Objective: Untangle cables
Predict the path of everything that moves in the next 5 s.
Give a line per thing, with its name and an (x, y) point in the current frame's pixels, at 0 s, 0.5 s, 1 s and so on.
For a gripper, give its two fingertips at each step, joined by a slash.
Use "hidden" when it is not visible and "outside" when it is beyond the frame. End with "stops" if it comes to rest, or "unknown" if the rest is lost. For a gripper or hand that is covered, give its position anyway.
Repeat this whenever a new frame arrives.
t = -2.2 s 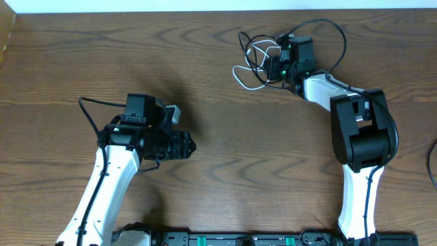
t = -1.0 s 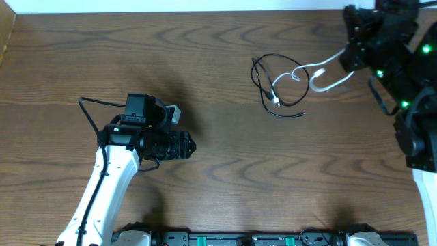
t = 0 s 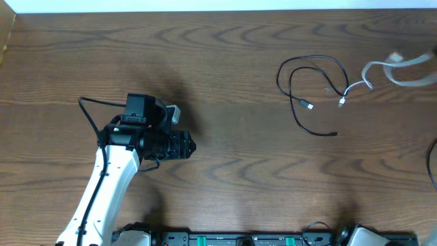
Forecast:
white cable: (393, 72) (287, 46) (359, 55) (383, 65) (379, 75) (286, 62) (263, 68) (291, 77) (361, 73) (419, 70) hidden
black cable: (309, 92) (309, 92) (309, 92) (316, 95) (341, 110) (338, 121) (325, 122) stops
robot's right gripper: (436, 20)/(436, 20) (312, 6)/(312, 6) outside outside outside outside (246, 11)/(246, 11) (302, 19)/(302, 19) outside outside outside

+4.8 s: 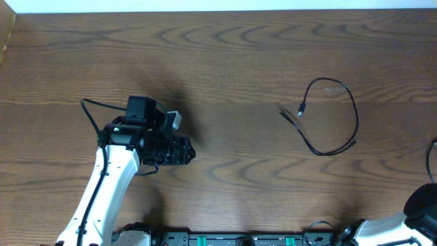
robot's left gripper: (174, 155)/(194, 154) (174, 155)/(194, 155) (174, 153)/(194, 153) (175, 150)/(194, 150) (174, 153)/(194, 154) (175, 150)/(194, 152) (175, 144)/(195, 146) stops
robot's right gripper: outside outside outside (389, 64)/(409, 89) (320, 100)/(349, 102) (308, 125)/(330, 109) (314, 150)/(335, 132) (308, 136)/(339, 134) (319, 117)/(353, 129) (301, 137)/(335, 144) (291, 151)/(322, 145)

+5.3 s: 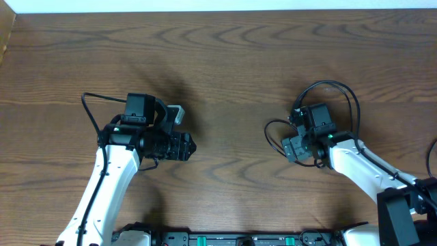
black cable: (311, 128) (311, 128) (310, 126) (309, 124) (307, 122) (308, 119) (310, 116) (313, 112) (339, 75) (377, 51) (417, 71)
robot's left gripper: (175, 145)/(194, 148) (175, 145)/(195, 147) (175, 144)/(195, 147) (175, 144)/(195, 147) (175, 144)/(195, 147) (175, 144)/(195, 147) (175, 144)/(195, 147) (175, 144)/(195, 147) (176, 138)/(195, 141) (200, 103)/(217, 110) (240, 101)/(255, 110)
robot's right gripper: (287, 147)/(316, 136) (295, 132)/(328, 122) (292, 155)/(320, 141) (285, 157)/(306, 138) (282, 148)/(297, 133) (283, 142)/(293, 131) (288, 135)/(288, 135) (292, 131)/(292, 131) (336, 54)/(336, 54) (427, 33)/(427, 33) outside

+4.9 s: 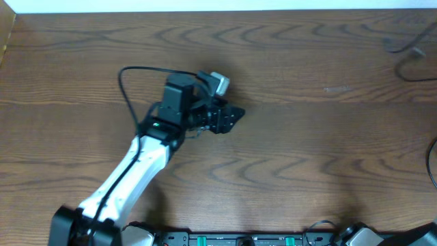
black cable: (413, 57) (421, 91) (415, 94) (415, 101) (404, 117) (387, 138) (387, 138) (387, 137) (388, 130) (394, 96) (383, 98)
robot's left gripper: (229, 102)/(245, 111) (260, 114)/(273, 123) (271, 122)/(284, 132) (272, 124)/(284, 133) (273, 126)/(285, 135) stops
robot's right gripper: outside outside outside outside outside (383, 116)/(397, 147) (358, 131)/(379, 154) (343, 165)/(352, 173) (347, 157)/(347, 157) outside outside

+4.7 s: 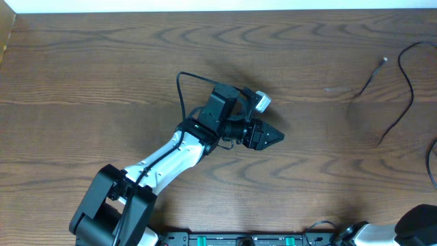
black cable: (387, 94) (379, 102) (374, 106) (373, 104) (384, 93) (418, 75) hidden hidden (436, 64) stops
robot's left gripper: (272, 129)/(284, 137) (271, 129)/(283, 137) (267, 133)/(279, 139) (267, 133)/(279, 140) (267, 133)/(279, 140) (266, 134)/(279, 140) (266, 134)/(278, 141) (263, 131)/(273, 135) (222, 120)/(233, 122) (162, 141)/(178, 143) (141, 161)/(158, 163)
robot's right gripper: outside outside (374, 104)/(390, 135) (348, 135)/(366, 162) (344, 123)/(344, 123) outside outside outside (355, 41)/(383, 49) (263, 73)/(294, 60) (311, 139)/(357, 114)

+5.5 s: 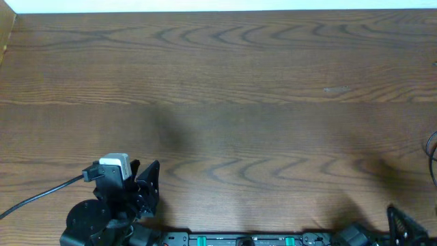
robot's left gripper: (140, 161)/(157, 163) (140, 162)/(158, 163) (140, 164)/(158, 165) (140, 165)/(158, 167) (140, 166)/(158, 167) (140, 166)/(158, 167) (140, 164)/(158, 166) (140, 163)/(158, 165) (160, 147)/(185, 151) (158, 146)/(189, 145) (160, 131)/(191, 133)
robot's right gripper: (390, 201)/(435, 203) (303, 148)/(341, 140) (288, 140)/(322, 128) (281, 157)/(312, 144) (279, 165)/(309, 151) (288, 157)/(319, 147) (332, 136)/(370, 138) (342, 134)/(380, 140) stops

